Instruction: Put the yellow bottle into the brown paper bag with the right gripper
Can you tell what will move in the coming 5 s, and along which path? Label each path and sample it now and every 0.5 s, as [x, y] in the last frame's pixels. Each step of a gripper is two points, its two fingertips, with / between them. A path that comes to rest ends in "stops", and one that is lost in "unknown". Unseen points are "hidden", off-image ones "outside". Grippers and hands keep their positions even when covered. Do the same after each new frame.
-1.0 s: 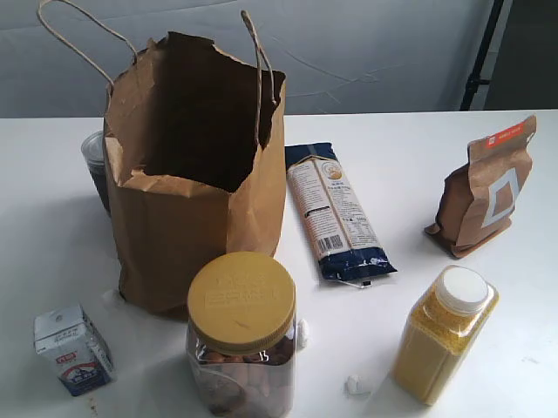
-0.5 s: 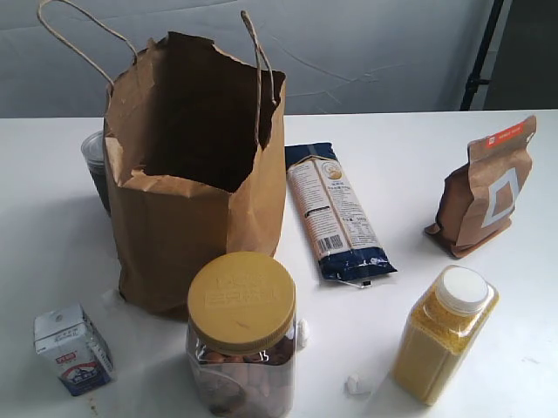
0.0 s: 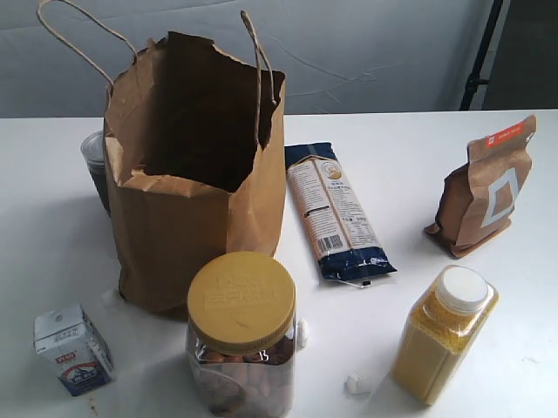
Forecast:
yellow bottle with white cap: [443, 336] [443, 336] [444, 335] [447, 331] [344, 236] [240, 141] hidden hidden hidden hidden hidden
clear jar with gold lid: [242, 338] [242, 338] [242, 338] [242, 338] [242, 338] [242, 338] [242, 341] [244, 346] [245, 352] stops
robot's right gripper: outside [456, 216]/[540, 274] [405, 286]/[484, 328] [418, 305]/[476, 329] [395, 214]/[451, 220] [185, 89]/[257, 91] [182, 107]/[240, 99] [136, 71]/[229, 64] outside [513, 142]/[513, 142] outside

